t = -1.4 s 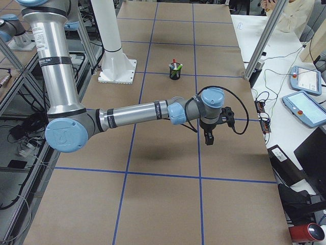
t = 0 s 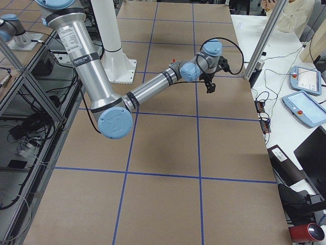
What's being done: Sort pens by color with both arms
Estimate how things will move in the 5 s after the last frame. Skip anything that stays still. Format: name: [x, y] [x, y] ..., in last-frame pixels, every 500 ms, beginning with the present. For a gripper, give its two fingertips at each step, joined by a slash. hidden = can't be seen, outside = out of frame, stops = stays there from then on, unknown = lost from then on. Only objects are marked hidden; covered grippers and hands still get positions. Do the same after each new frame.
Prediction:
robot's right gripper: [201, 81]/[208, 93] [186, 65]/[193, 75] [176, 56]/[181, 66] [174, 51]/[176, 61] [170, 55]/[172, 63] [169, 58]/[170, 64] [168, 57]/[171, 63] [168, 59]/[171, 65] [170, 61]/[173, 66] stops

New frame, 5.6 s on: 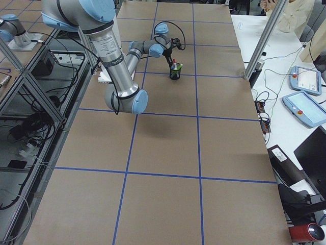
blue marker: [175, 71] [175, 71] [175, 71] [176, 68] [177, 65] [181, 61] [188, 58] [196, 60] [205, 68] [208, 73] [207, 77]
robot's left gripper: outside outside outside outside outside outside [200, 1]/[199, 4] [199, 13]/[199, 16] [195, 23]/[196, 26] [194, 27]/[195, 30] [194, 28]/[195, 31]
robot's right gripper: [169, 63]/[171, 66] [169, 63]/[170, 66] [170, 64]/[171, 66] [170, 64]/[171, 65] [172, 59]/[172, 61] [173, 52]/[173, 53] [176, 47]/[176, 49] [192, 53]/[192, 54] [201, 65]/[202, 67] [205, 72]/[206, 73] [203, 70]/[203, 72]

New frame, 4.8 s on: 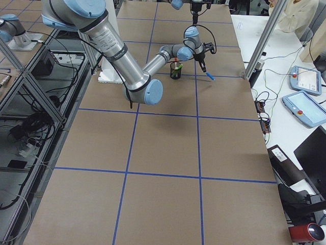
blue marker: [209, 76] [204, 80] stops
robot's left gripper: [194, 28]/[194, 30] [194, 29]/[195, 31] [193, 33]/[194, 35] [191, 41]/[191, 44] [184, 49]/[183, 51] [177, 56]/[176, 58] [177, 60]/[176, 61] stops
robot's right gripper: [204, 70]/[205, 72] [201, 70]/[202, 73] [195, 67]/[197, 76] [191, 67]/[193, 76] [194, 69]/[195, 77] stops

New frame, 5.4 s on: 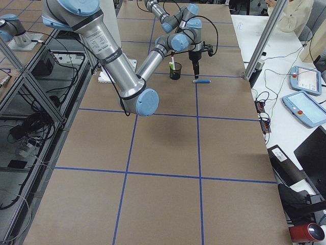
white marker with red cap: [173, 62] [184, 54] [192, 57] [201, 61] [209, 65] [210, 67] [207, 70] [203, 75] [200, 78] stops
robot's left gripper: [172, 56]/[172, 56] [182, 46]/[182, 46] [195, 43]/[195, 44] [203, 52]/[204, 53] [205, 60]/[206, 61] [205, 62]/[206, 63] [203, 65]/[203, 66] [200, 66]/[201, 68] [202, 63]/[202, 65] [207, 50]/[207, 52] [204, 42]/[204, 43]
robot's right gripper: [195, 71]/[196, 78] [195, 70]/[196, 78] [195, 71]/[196, 79] [195, 71]/[196, 78] [195, 70]/[196, 78] [194, 70]/[196, 78] [194, 70]/[196, 78] [194, 70]/[196, 78] [195, 70]/[196, 78] [196, 67]/[197, 75] [193, 58]/[195, 66]

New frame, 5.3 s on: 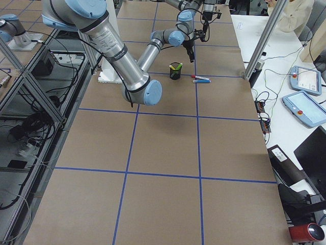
robot's right gripper: [189, 54]/[192, 62] [185, 56]/[188, 63] [184, 58]/[188, 64] [184, 60]/[187, 65] [182, 63]/[185, 68] [181, 63]/[184, 68] stops

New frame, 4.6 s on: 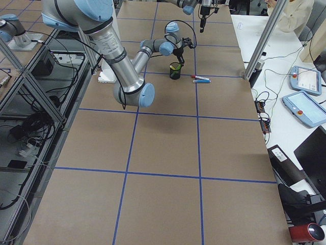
green marker: [176, 70] [176, 66] [177, 63] [183, 57] [192, 54] [194, 60] [195, 63] [195, 64] [195, 66] [197, 70] [198, 74]
robot's right gripper: [181, 65]/[182, 66] [181, 65]/[182, 66] [183, 57]/[184, 58] [190, 50]/[190, 52] [200, 48]/[200, 50] [204, 56]/[204, 57] [201, 61]/[201, 63] [202, 61]/[202, 62] [201, 61]/[202, 62] [201, 61]/[201, 63] [202, 59]/[204, 65]

